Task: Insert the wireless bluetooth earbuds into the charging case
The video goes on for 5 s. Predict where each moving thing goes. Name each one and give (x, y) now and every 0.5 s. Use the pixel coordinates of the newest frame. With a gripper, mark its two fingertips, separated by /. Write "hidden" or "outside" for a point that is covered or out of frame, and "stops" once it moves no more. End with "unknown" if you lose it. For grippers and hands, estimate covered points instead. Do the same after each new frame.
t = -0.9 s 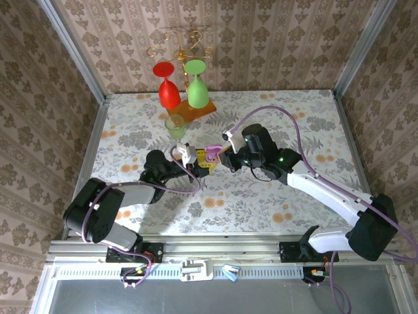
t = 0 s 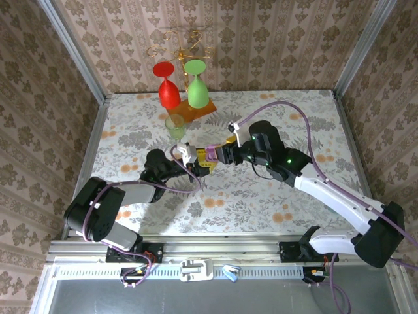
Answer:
purple earbud charging case: (214, 154) (214, 155) (214, 156) (212, 151) (212, 147) (215, 144) (227, 152) (231, 154) stops
robot's left gripper: (213, 155)/(216, 163) (213, 156)/(215, 164) (212, 154)/(214, 162) (210, 150)/(213, 157) (208, 145)/(212, 152) (202, 141)/(214, 162) (201, 158)/(212, 178) (199, 159)/(211, 179) (148, 138)/(172, 145) (128, 152)/(151, 153) (127, 152)/(149, 152)
robot's right gripper: (216, 148)/(227, 141) (212, 140)/(224, 135) (222, 141)/(233, 141) (217, 144)/(219, 152) (211, 148)/(212, 151) (218, 144)/(218, 147) (228, 150)/(231, 153) (231, 150)/(241, 158) (261, 134)/(284, 138) (281, 149)/(304, 150) (279, 146)/(301, 146)

